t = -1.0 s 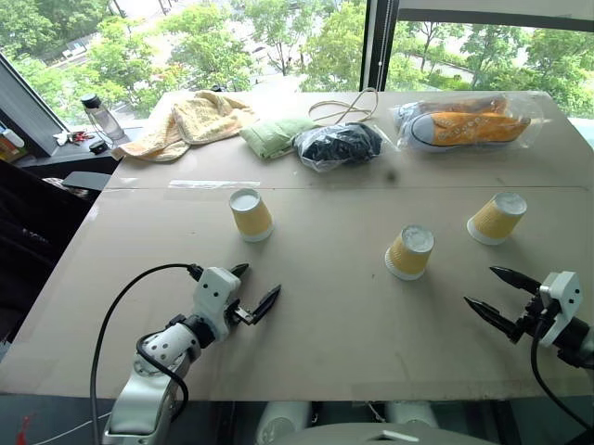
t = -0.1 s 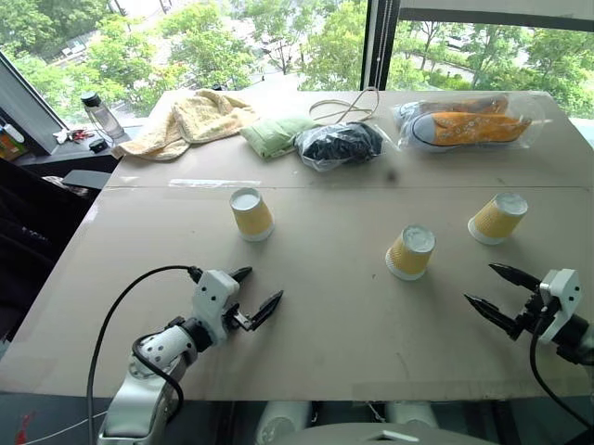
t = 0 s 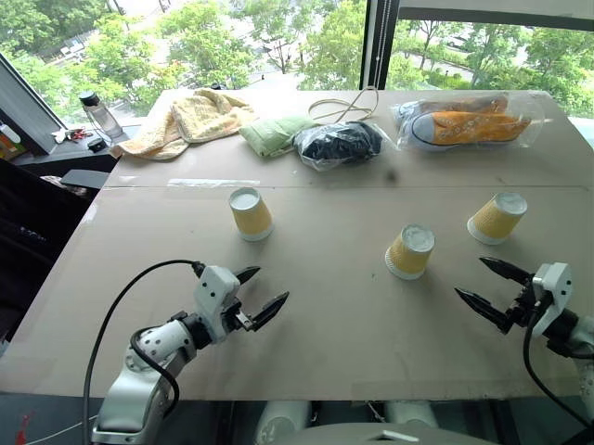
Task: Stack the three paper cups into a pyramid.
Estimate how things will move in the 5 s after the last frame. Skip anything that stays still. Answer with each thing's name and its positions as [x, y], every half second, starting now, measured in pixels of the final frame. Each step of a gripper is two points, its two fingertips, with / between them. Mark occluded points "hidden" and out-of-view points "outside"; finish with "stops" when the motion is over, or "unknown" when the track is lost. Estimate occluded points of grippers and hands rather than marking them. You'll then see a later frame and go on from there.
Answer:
yellow paper cup: [410, 252] [410, 252] [405, 252] [352, 217] [348, 229] stops
yellow paper cup: [497, 219] [497, 219] [497, 219] [497, 219] [497, 219] [497, 219] [497, 217] [485, 214] [449, 218] [405, 230] [390, 235]
left gripper: [261, 267]/[290, 291] [297, 234]/[318, 276] [301, 232]/[321, 276] [280, 228]/[303, 269] [283, 212]/[308, 252] [320, 197]/[341, 243] [338, 195]/[356, 243] [337, 196]/[354, 244] [322, 201]/[341, 247] [297, 214]/[317, 256] [279, 213]/[305, 250]
right gripper: [479, 258]/[454, 287] [427, 225]/[403, 257] [417, 230]/[393, 252] [362, 193]/[340, 217] [372, 190]/[350, 226] [469, 177]/[430, 200] [531, 187]/[487, 193] [508, 193]/[471, 198] [467, 195]/[432, 206] [413, 205]/[380, 227] [402, 196]/[374, 222]

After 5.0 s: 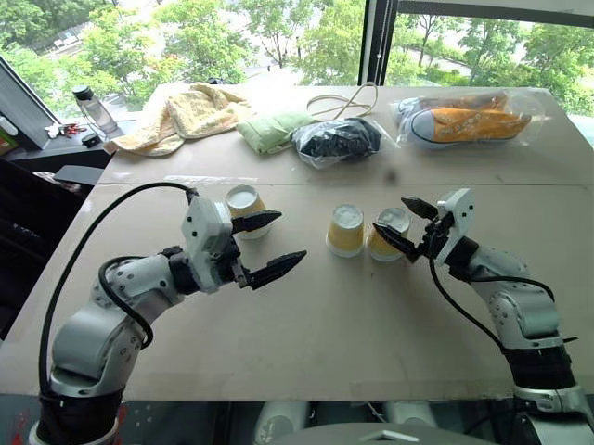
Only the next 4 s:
yellow paper cup: [251, 213] [251, 213] [251, 213] [253, 208] [264, 205] [317, 195] [370, 184] [380, 197] [381, 199]
left gripper: [282, 213]/[307, 251] [227, 204]/[270, 226] [207, 192]/[250, 199] [230, 186]/[270, 197] [245, 182]/[281, 194] [306, 167]/[334, 188] [368, 152]/[386, 181] [381, 165]/[398, 195] [383, 165]/[400, 206]
right gripper: [401, 197]/[372, 222] [415, 171]/[394, 208] [428, 187]/[411, 233] [462, 199]/[443, 244] [462, 206]/[443, 250] [468, 216]/[449, 260] [475, 225]/[455, 269] stops

